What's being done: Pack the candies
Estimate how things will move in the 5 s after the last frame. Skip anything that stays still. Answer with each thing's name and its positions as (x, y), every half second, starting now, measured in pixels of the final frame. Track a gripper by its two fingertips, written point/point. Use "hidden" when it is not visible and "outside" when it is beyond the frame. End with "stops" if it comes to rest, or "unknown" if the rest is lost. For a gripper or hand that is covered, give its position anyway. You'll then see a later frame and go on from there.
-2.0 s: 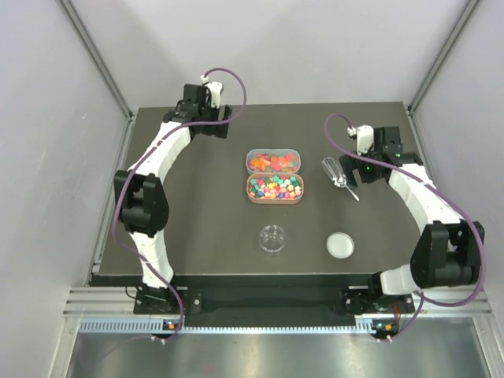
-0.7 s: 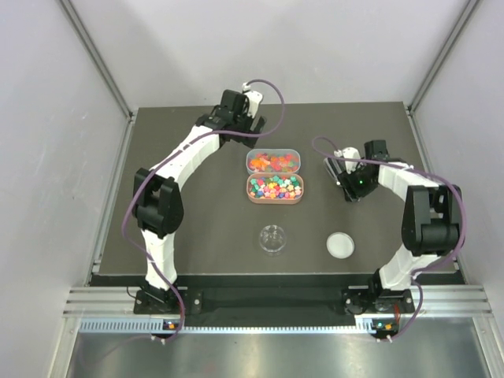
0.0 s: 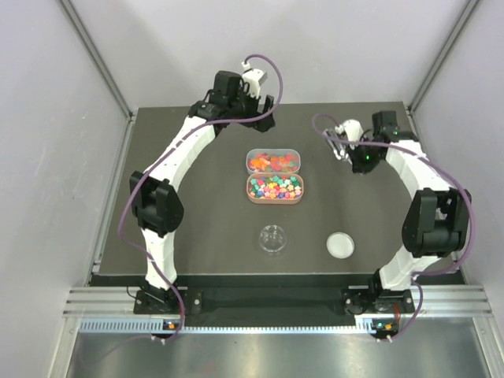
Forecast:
metal scoop: (339, 148) (314, 154) (308, 152) (303, 149) (298, 145) (292, 137) (285, 137) (287, 140) stops
robot's left gripper: (254, 115)/(274, 124) (285, 136)/(297, 137) (294, 136)/(296, 137) (292, 135)/(292, 135) (282, 133)/(282, 133) (269, 124)/(269, 124) (269, 130)/(269, 130) (269, 132)/(269, 132) stops
robot's right gripper: (356, 170)/(356, 170) (337, 173)/(337, 173) (332, 168)/(332, 167) (333, 158)/(333, 157) (322, 156)/(338, 131) (314, 151)/(329, 130) (308, 154)/(319, 135) (305, 154)/(314, 138) (303, 152)/(310, 140) (301, 150)/(305, 143) (303, 145)/(304, 144)

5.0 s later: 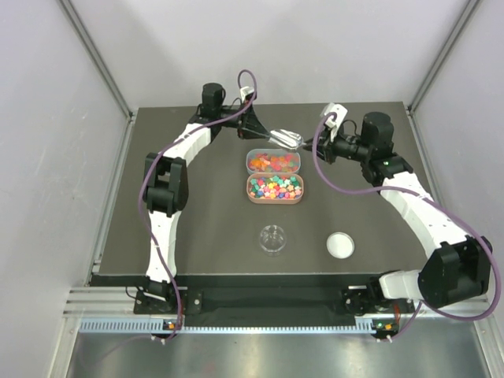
metal scoop: (290, 140) (298, 154) (309, 144) (312, 128) (304, 143) (302, 152) (301, 156) (300, 158) (297, 159) (289, 161) (283, 161)
robot's left gripper: (271, 135)/(271, 134) (255, 125)/(254, 114) (252, 95)/(249, 92) (221, 91)/(230, 87) (198, 118)/(221, 119) (227, 156)/(246, 158) (225, 156)/(245, 158) (227, 159)/(246, 160) (229, 165)/(247, 166) (226, 166)/(243, 166) (227, 166)/(243, 165)
robot's right gripper: (303, 145)/(304, 143) (311, 167)/(312, 166) (320, 132)/(321, 130) (324, 124)/(325, 122) (312, 137)/(312, 135) (306, 146)/(306, 144) (305, 152)/(305, 150) (305, 152)/(304, 150) (308, 154)/(308, 152) (306, 160)/(306, 159) (299, 162)/(299, 161)

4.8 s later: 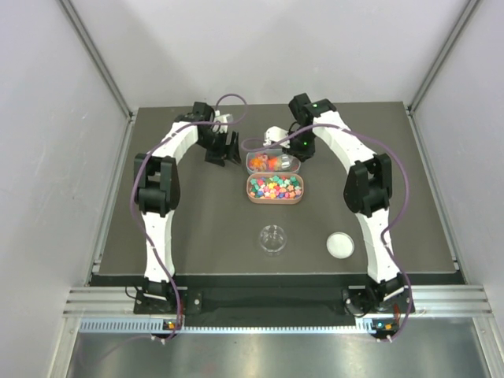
metal scoop: (284, 161) (281, 161) (278, 161) (275, 161) (273, 161) (271, 161) (270, 161) stops
robot's left gripper: (225, 165)/(241, 164) (228, 168)/(243, 167) (238, 158)/(245, 157) (241, 150)/(241, 150) (249, 153)/(249, 153) (251, 154)/(251, 154) (251, 154)/(251, 154) (244, 156)/(244, 156) (238, 156)/(239, 156) (236, 156)/(237, 156) (227, 153)/(228, 153)
robot's right gripper: (301, 161)/(301, 159) (298, 166)/(298, 164) (296, 165)/(296, 163) (297, 165)/(297, 164) (294, 164)/(294, 162) (289, 169)/(289, 167) stops

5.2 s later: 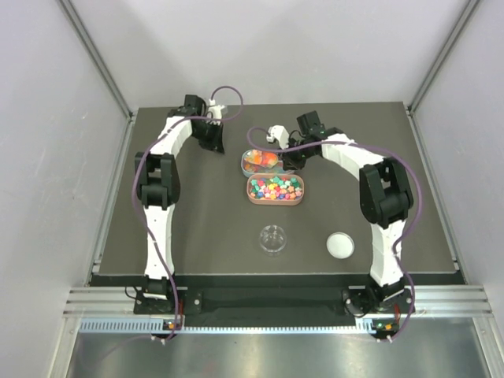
metal scoop: (267, 160) (273, 157) (281, 149) (291, 182) (293, 209) (293, 222) (292, 227) (292, 231) (292, 231) (293, 229) (294, 225)
portion of orange gummy candies: (262, 158) (269, 156) (278, 148) (288, 182) (290, 209) (290, 223) (287, 229) (284, 234) (280, 235) (276, 237) (272, 240)
robot's left gripper: (224, 153)/(224, 153) (216, 151)/(216, 151) (211, 152)/(211, 152) (212, 148)/(212, 149) (213, 150)/(213, 150) (213, 150)/(213, 150) (215, 150)/(215, 150) (216, 151)/(216, 151) (217, 151)/(217, 151) (217, 149)/(218, 149) (216, 145)/(220, 145)
robot's right gripper: (284, 168)/(285, 166) (293, 160)/(294, 159) (303, 161)/(304, 159) (315, 188)/(316, 186) (319, 210)/(319, 207) (319, 217)/(319, 215) (319, 221)/(319, 219) (318, 224)/(317, 222) (317, 220)/(316, 218) (319, 215)/(318, 213) (322, 212)/(321, 210)

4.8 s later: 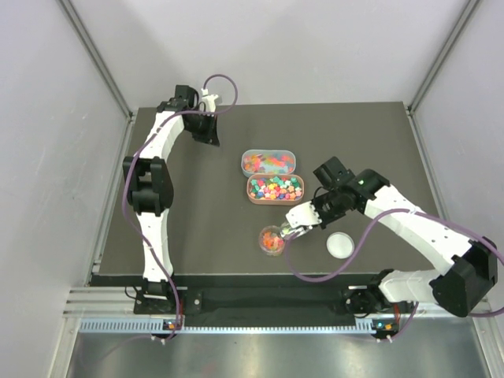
metal scoop: (295, 229) (294, 219) (296, 168) (306, 174) (307, 185) (304, 184) (299, 184) (296, 190) (285, 194) (279, 192) (273, 190)
robot's left gripper: (218, 145)/(218, 145) (213, 148)/(222, 149) (229, 160)/(234, 161) (232, 170)/(236, 171) (234, 179)/(237, 180) (234, 187)/(237, 187) (236, 187)/(239, 187) (242, 188)/(245, 188) (245, 192)/(248, 192) (231, 189)/(233, 189) (229, 192)/(232, 193)
robot's right gripper: (322, 214)/(321, 212) (321, 203)/(320, 201) (320, 163)/(319, 161) (330, 166)/(330, 164) (326, 172)/(325, 170) (328, 169)/(327, 167) (319, 169)/(318, 167) (319, 181)/(319, 179) (320, 189)/(319, 188) (316, 187)/(316, 185) (307, 185)/(307, 183)

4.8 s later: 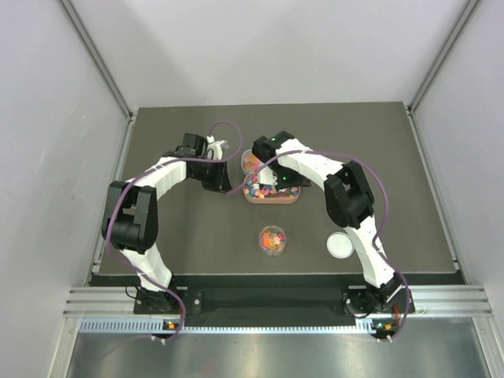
metal scoop: (275, 191) (268, 190) (267, 190) (264, 188) (263, 187) (263, 188) (260, 189) (257, 189) (257, 188) (256, 187) (254, 186)
pink tray of star candies: (271, 189) (265, 188) (264, 189) (264, 189) (265, 189) (264, 189) (261, 190) (258, 190) (258, 189) (255, 188) (250, 188)
robot's left gripper: (230, 192)/(233, 192) (229, 193)/(232, 193) (233, 189)/(236, 189) (235, 189)/(238, 189) (236, 189)/(238, 190) (236, 190)/(238, 190) (230, 191)/(233, 191) (225, 189)/(231, 190) (224, 189)/(231, 191) (220, 188)/(227, 189) (216, 188)/(223, 190)
robot's right gripper: (309, 184)/(308, 183) (302, 191)/(302, 189) (300, 194)/(300, 192) (297, 193)/(297, 192) (295, 192)/(295, 190) (296, 195)/(296, 194) (291, 196)/(291, 195) (289, 196)/(289, 194) (287, 195)/(288, 193) (283, 194)/(283, 192) (279, 193)/(280, 191)

